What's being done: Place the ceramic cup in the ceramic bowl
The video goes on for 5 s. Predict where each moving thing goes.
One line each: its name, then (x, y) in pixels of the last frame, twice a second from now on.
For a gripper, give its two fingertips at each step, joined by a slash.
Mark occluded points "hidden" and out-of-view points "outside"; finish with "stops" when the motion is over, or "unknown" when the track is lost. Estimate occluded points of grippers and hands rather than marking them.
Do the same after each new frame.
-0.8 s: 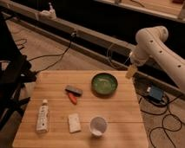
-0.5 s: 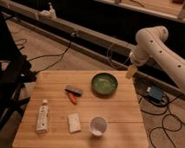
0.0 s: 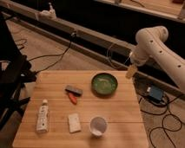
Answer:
robot's right gripper: (129, 78)/(136, 63) (129, 78)/(136, 63) (129, 78)/(136, 63) (127, 80)/(133, 64) (122, 90)/(125, 72) (114, 105)/(114, 87) (113, 108)/(112, 89) (107, 113)/(105, 94) (100, 122)/(98, 102) (99, 127)/(97, 109) (98, 124)/(97, 117)

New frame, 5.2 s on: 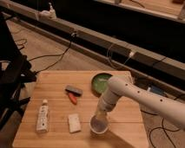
white ceramic cup: (99, 125) (100, 106) (103, 96) (106, 86) (104, 77) (103, 75) (104, 76) (105, 78) (106, 79) (107, 81) (107, 81)
robot's right gripper: (97, 118)/(97, 116) (100, 101)/(100, 100) (105, 82)/(105, 81) (107, 81)/(107, 80) (108, 71)/(108, 70) (103, 70)/(103, 70) (106, 73)/(107, 72) (108, 75)/(109, 74) (109, 76)/(109, 75) (110, 79)/(112, 76) (108, 81)/(114, 73)

